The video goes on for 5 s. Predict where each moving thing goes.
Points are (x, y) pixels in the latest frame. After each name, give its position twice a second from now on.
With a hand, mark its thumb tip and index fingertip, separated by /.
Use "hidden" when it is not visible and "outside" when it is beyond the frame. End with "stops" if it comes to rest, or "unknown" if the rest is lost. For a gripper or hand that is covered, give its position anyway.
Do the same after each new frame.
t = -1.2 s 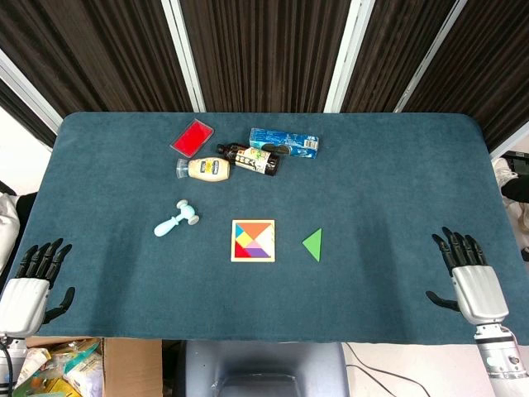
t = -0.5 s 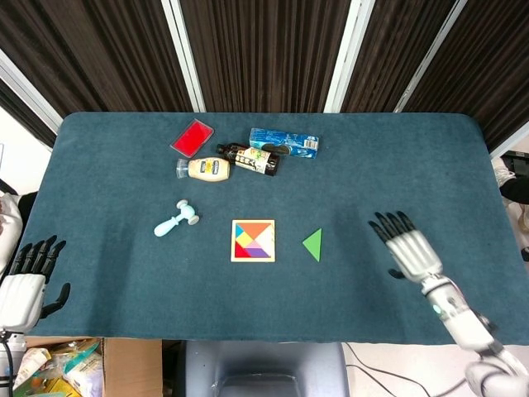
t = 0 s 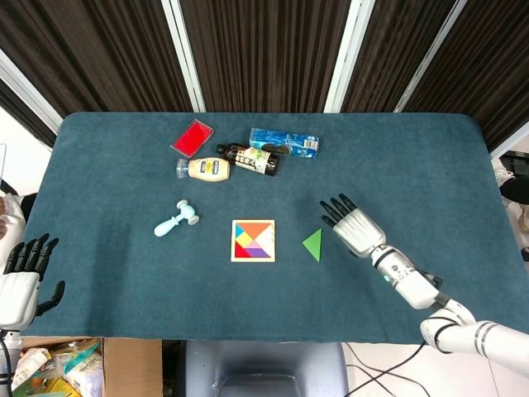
left robot hand: (62, 282)/(57, 240) (63, 282)/(58, 239) (60, 281)/(55, 239) (60, 282)/(55, 239) (56, 281)/(49, 238) (55, 282)/(48, 238) (54, 282)/(48, 239) (54, 282)/(47, 239) (53, 281)/(46, 238) (52, 281)/(45, 238) (48, 279)/(40, 236)
right robot hand: (349, 251)/(322, 217) (311, 243)/(298, 231) (307, 241)/(297, 233) (302, 238)/(292, 229) (266, 234)/(255, 225) (257, 237)/(246, 228) (257, 239)/(246, 231) (256, 240)/(246, 233) stops

